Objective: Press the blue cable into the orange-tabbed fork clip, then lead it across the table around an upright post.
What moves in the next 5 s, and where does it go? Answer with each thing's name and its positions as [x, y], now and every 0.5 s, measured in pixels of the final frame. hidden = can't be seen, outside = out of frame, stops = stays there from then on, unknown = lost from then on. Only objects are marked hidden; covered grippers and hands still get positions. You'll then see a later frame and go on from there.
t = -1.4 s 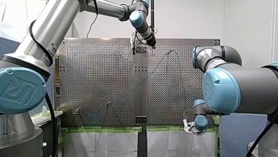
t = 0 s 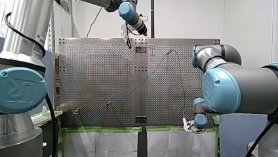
robot's left gripper: [144, 31] [147, 50] [145, 61] [143, 67] [140, 74] [138, 80] [135, 86] [131, 97] [124, 109] stops

